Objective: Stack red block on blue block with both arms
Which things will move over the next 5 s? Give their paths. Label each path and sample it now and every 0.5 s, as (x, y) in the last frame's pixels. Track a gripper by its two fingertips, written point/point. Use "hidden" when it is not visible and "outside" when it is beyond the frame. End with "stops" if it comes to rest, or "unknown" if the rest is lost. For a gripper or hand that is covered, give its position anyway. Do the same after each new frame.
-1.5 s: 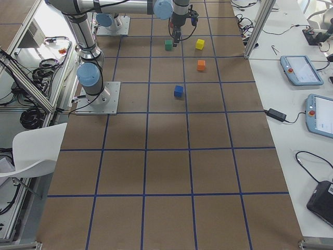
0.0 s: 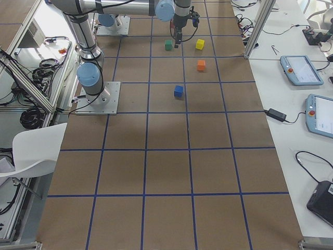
robot's left gripper: (176, 1)/(173, 7) (176, 2)/(172, 8) (176, 7)/(170, 13) (174, 12)/(168, 17) (176, 17)/(170, 21) (175, 20)/(169, 24) (174, 20)/(171, 23) (177, 16)/(174, 19) (180, 13)/(179, 16) (178, 21)/(177, 24) (176, 30)/(175, 34)

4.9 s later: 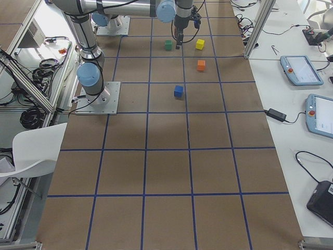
red block: hidden (177, 45) (176, 50) (175, 54) (174, 56) stops
robot's left gripper: (176, 29)/(176, 32) (175, 40)/(175, 44) (174, 49)/(174, 53) (172, 53)/(172, 57) (174, 49)/(173, 55) (179, 40)/(179, 47) (183, 23)/(184, 30) (183, 5)/(183, 12) outside/(177, 0) outside outside

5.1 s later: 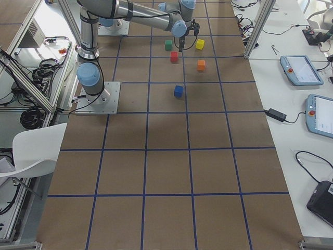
red block: (174, 57) (174, 57) (174, 57) (174, 57) (173, 57) (178, 53) (185, 56) (187, 63) (186, 71) (185, 80) (184, 83)
robot's right gripper: (180, 43)/(180, 52) (178, 46)/(177, 55) (176, 49)/(175, 58) (175, 52)/(174, 60) (173, 55)/(173, 60) (177, 51)/(176, 56) (186, 51)/(185, 56) (193, 60)/(192, 66) (192, 73)/(189, 79) (188, 78)/(186, 84) (186, 81)/(183, 86)

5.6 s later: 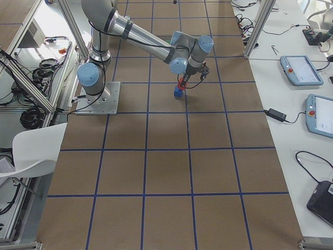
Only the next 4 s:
robot's right gripper: (184, 81)/(182, 87) (184, 81)/(181, 87) (183, 82)/(180, 87) (182, 82)/(180, 88) (183, 82)/(179, 89) (188, 76)/(184, 85) (193, 56)/(191, 66) (186, 39)/(186, 48) (179, 35)/(178, 45)

